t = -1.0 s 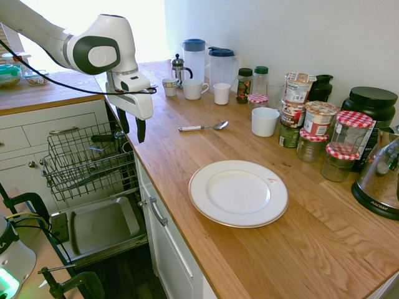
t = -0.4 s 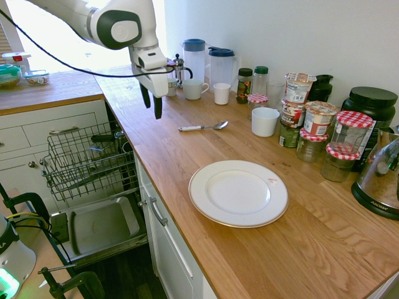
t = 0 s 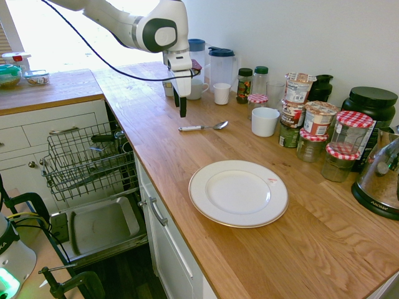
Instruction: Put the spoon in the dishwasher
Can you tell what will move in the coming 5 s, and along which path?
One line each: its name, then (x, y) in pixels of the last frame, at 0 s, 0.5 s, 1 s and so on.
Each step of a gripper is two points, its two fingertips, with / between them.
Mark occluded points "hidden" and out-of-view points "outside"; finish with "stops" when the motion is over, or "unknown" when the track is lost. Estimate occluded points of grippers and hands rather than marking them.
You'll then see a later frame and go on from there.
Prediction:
metal spoon with white handle: (204, 127) (204, 127) (204, 127) (204, 127) (204, 127) (204, 127) (200, 126) (173, 111) (139, 105) (103, 120) (85, 137)
gripper: (182, 115)/(177, 105) (198, 123)/(196, 114) (206, 130)/(205, 121) (207, 133)/(206, 124) (207, 133)/(205, 124) (206, 131)/(205, 126) (206, 128)/(206, 127) (188, 109)/(188, 109) (138, 106)/(138, 106) (105, 116)/(105, 115) (85, 128)/(85, 127)

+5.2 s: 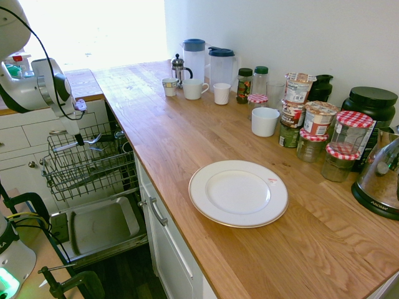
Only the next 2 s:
metal spoon with white handle: (78, 143) (80, 164) (84, 170) (87, 176) (90, 181)
gripper: (82, 139)/(82, 139) (83, 163)/(83, 162) (88, 169)/(88, 169) (95, 168)/(94, 166) (93, 159)/(92, 154)

